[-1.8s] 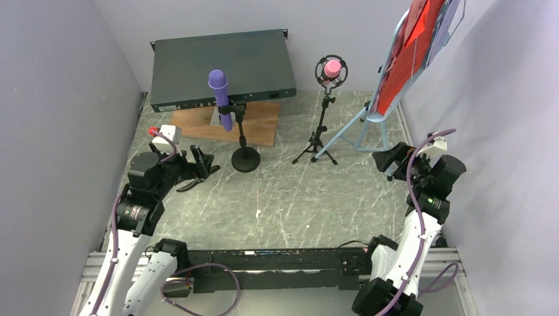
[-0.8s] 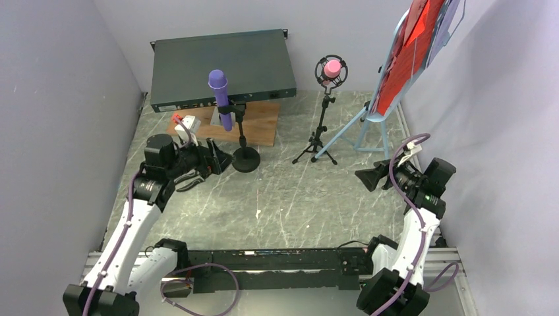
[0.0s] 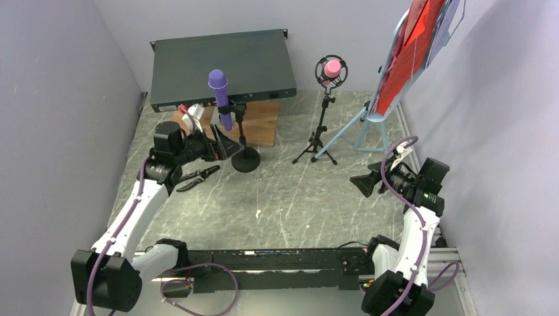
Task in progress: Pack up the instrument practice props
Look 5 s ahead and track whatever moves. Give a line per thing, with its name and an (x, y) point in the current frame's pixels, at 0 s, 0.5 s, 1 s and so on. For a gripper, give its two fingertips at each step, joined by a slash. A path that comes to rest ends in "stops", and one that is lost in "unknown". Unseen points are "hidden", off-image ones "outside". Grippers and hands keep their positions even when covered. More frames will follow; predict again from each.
purple microphone: (221, 99) (221, 99) (222, 97) (221, 98) (221, 99) (222, 99) (228, 99) (264, 114) (294, 129) (312, 141) (313, 145)
black round-base microphone stand: (242, 140) (242, 140) (242, 140) (242, 140) (242, 140) (242, 140) (244, 140) (273, 160) (297, 176) (311, 186) (312, 187)
robot's left gripper: (228, 147)/(243, 146) (231, 126)/(245, 132) (220, 109)/(235, 117) (211, 108)/(227, 120) (212, 91)/(225, 105) (220, 90)/(228, 100) (227, 92)/(232, 99) (262, 107)/(266, 115) (306, 131)/(311, 139) (311, 134)/(318, 143) (313, 138)/(319, 146)
robot's right gripper: (351, 178)/(368, 166) (351, 178)/(367, 166) (350, 178)/(367, 166) (350, 179)/(366, 165) (349, 179)/(365, 166) (348, 180)/(364, 167) (348, 180)/(364, 167) (348, 182)/(364, 167) (343, 185)/(356, 169) (340, 191)/(351, 171) (339, 194)/(348, 170)

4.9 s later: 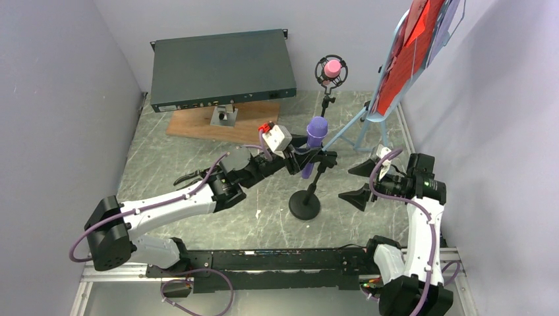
purple microphone: (314, 145) (308, 148) (303, 150) (300, 152) (298, 152) (292, 154) (277, 158) (252, 165) (227, 171) (215, 165) (203, 158)
robot's left gripper: (314, 138)/(320, 147) (308, 136)/(315, 143) (303, 143)/(316, 158) (303, 147)/(312, 157) (303, 146)/(311, 155) (299, 150)/(306, 159) (283, 153)/(291, 162) (265, 165)/(273, 172) (224, 168)/(233, 167) (203, 155)/(206, 148) (191, 157)/(191, 148)
robot's right gripper: (339, 194)/(348, 171) (334, 193)/(340, 167) (328, 174)/(334, 146) (315, 177)/(317, 149) (314, 170)/(314, 160) (315, 175)/(315, 164) (317, 175)/(318, 162) (325, 189)/(327, 161) (332, 188)/(338, 162) stops

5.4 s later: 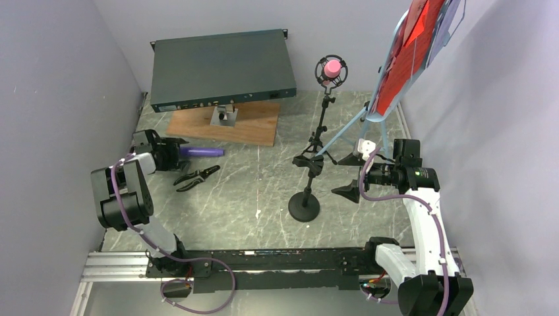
purple microphone: (194, 152) (195, 141) stops
black round-base microphone stand: (307, 189) (307, 189) (307, 189) (307, 189) (307, 189) (307, 188) (307, 186) (307, 184) (318, 178) stops
robot's left gripper: (188, 161)/(188, 143) (185, 160)/(186, 140) (185, 162)/(187, 143) (203, 164)/(207, 150) (261, 171)/(270, 184) (292, 174)/(300, 194) (310, 175)/(315, 187) (313, 178)/(314, 178) (322, 168)/(322, 168) (321, 162)/(321, 162) (308, 159)/(316, 179)
robot's right gripper: (332, 190)/(338, 163) (332, 190)/(337, 164) (332, 190)/(338, 164) (332, 191)/(338, 165) (332, 197)/(336, 170) (331, 200)/(335, 173) (331, 201)/(334, 173) (328, 202)/(330, 175) (320, 203)/(321, 178) (320, 189)/(320, 186) (321, 192)/(321, 189)

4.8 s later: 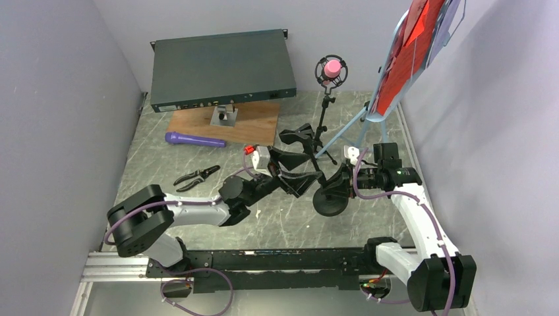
robot's left gripper: (311, 155)/(321, 172) (315, 174)/(319, 195) (320, 174)/(323, 193) (326, 179)/(326, 181) (321, 174)/(325, 174) (307, 174)/(327, 176) (291, 178)/(306, 193) (307, 178)/(317, 196) (316, 175)/(322, 189) (320, 178)/(320, 180) (321, 171)/(325, 171)

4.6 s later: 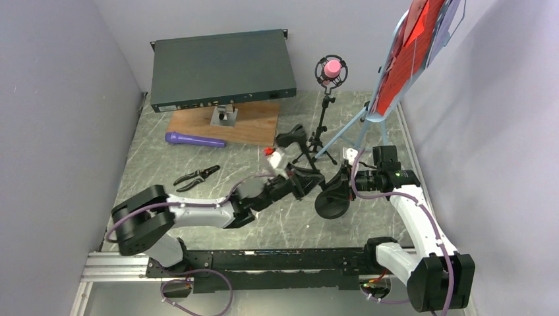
robot's left gripper: (322, 174)/(324, 176) (319, 172)/(323, 172) (302, 185)/(322, 199) (302, 171)/(314, 185) (320, 178)/(323, 186) (322, 176)/(323, 179) (324, 171)/(327, 171) (300, 180)/(323, 191) (289, 163)/(304, 176) (304, 150)/(317, 164) (313, 159)/(324, 176)

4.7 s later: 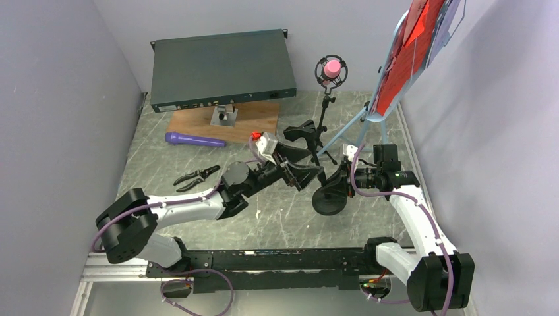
robot's left gripper: (311, 152)/(323, 168) (315, 167)/(325, 182) (321, 171)/(327, 180) (325, 175)/(326, 177) (316, 173)/(334, 182) (307, 169)/(322, 187) (320, 169)/(327, 183) (327, 173)/(328, 175) (319, 168)/(324, 169) (301, 174)/(319, 188) (309, 168)/(318, 184)

